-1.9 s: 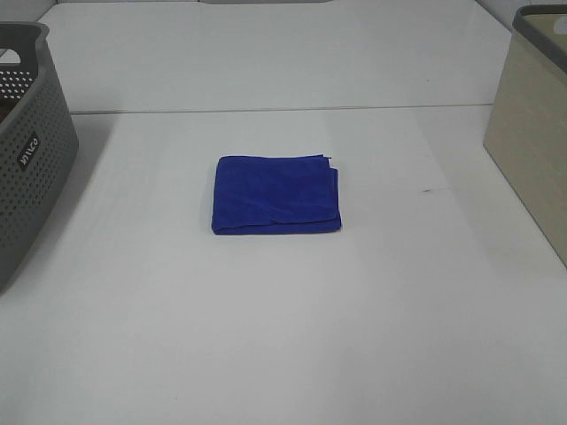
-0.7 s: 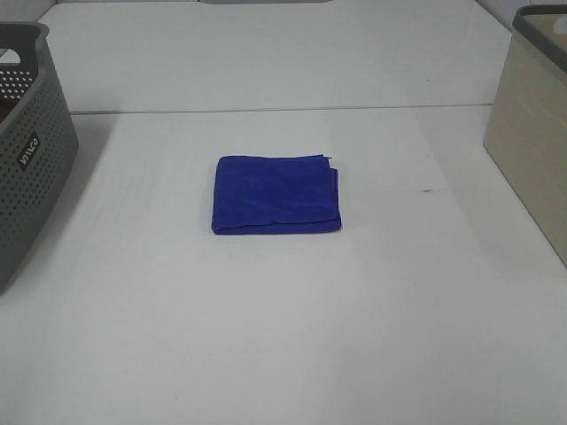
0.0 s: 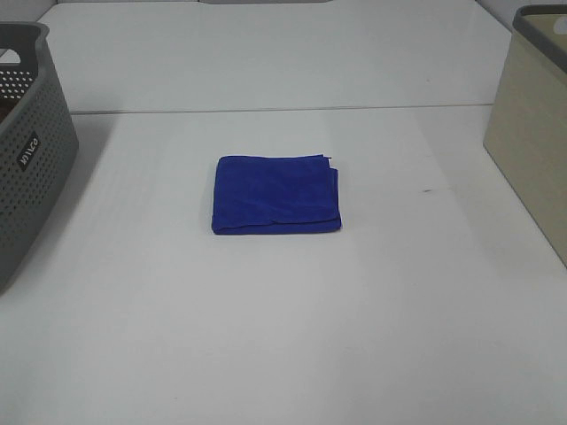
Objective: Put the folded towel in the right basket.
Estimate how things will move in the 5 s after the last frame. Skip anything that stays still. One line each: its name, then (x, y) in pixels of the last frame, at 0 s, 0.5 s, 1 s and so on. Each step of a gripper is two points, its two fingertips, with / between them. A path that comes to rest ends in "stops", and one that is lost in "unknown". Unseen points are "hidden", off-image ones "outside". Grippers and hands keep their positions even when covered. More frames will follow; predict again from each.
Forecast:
folded blue towel: (276, 195) (276, 195) (276, 195) (276, 195) (276, 195) (276, 195) (276, 195) (276, 195) (271, 195) (237, 193) (241, 180)
black robot gripper: outside outside outside outside outside (366, 74)/(450, 103) (317, 116)/(390, 142) (300, 161)/(362, 185) (290, 176)/(340, 201) (256, 189)/(261, 194) (258, 161)/(261, 166)

